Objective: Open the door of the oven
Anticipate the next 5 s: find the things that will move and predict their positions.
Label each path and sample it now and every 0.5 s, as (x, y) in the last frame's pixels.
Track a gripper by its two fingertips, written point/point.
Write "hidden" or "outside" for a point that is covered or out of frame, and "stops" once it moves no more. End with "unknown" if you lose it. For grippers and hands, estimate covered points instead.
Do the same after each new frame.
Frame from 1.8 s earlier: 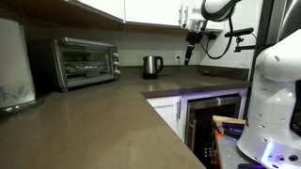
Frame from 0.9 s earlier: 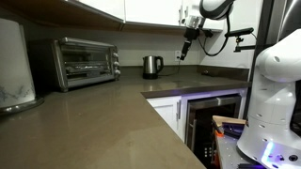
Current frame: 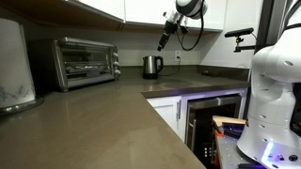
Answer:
gripper: (162, 49)/(159, 51) (161, 49)/(158, 51) (157, 50)/(154, 51) (148, 50)/(143, 51) (140, 47)/(134, 49) (130, 40)/(124, 42) (128, 40)/(121, 41) (126, 40)/(119, 40) (123, 42)/(116, 43) (116, 42)/(111, 44) (106, 34)/(105, 35)

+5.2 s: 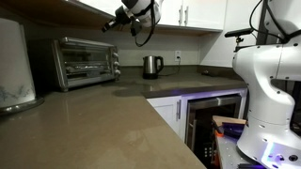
gripper: (103, 31)/(103, 31) (100, 28)/(100, 28) (99, 26)/(99, 26) (99, 21)/(99, 21) (99, 22)/(99, 22) (101, 32)/(101, 32) (104, 39)/(104, 39) (100, 32)/(100, 32) (92, 24)/(92, 24) (90, 28)/(89, 28) (89, 33)/(89, 33)

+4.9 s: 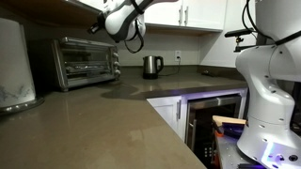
glass toaster oven door: (89, 61) (89, 61) (89, 61) (89, 61) (89, 61) (89, 61) (90, 61) (91, 61) (92, 61) (93, 62) (95, 63)
gripper: (89, 32)/(89, 32) (90, 39)/(90, 39) (96, 41)/(96, 41) (95, 36)/(95, 36) (93, 37)/(93, 37) (92, 41)/(92, 41) (93, 41)/(93, 42) (96, 42)/(96, 42) (96, 43)/(96, 44) (97, 46)/(97, 46) (99, 48)/(99, 48)

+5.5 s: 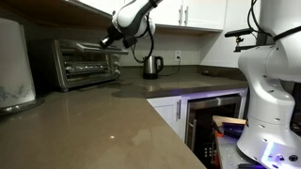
glass toaster oven door: (97, 63) (98, 64) (98, 64) (99, 65) (100, 66) (100, 66) (100, 66) (101, 67) stops
gripper: (100, 51)/(100, 51) (102, 54)/(102, 54) (104, 55)/(104, 55) (106, 56)/(106, 56) (106, 59)/(106, 59) (106, 57)/(106, 57) (106, 57)/(106, 57) (107, 58)/(107, 58) (108, 60)/(108, 60) (109, 59)/(109, 59) (111, 60)/(111, 60)

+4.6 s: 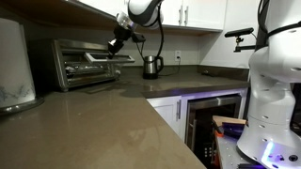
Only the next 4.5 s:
glass toaster oven door: (102, 68) (102, 69) (104, 70) (104, 71) (104, 71) (105, 72) (106, 74) (106, 76) (107, 80) (107, 83)
gripper: (110, 59)/(110, 59) (111, 61)/(111, 61) (112, 65)/(112, 65) (113, 67)/(113, 67) (114, 68)/(114, 68) (114, 69)/(114, 69) (114, 73)/(114, 73) (116, 75)/(116, 75) (116, 77)/(116, 77) (114, 67)/(114, 67)

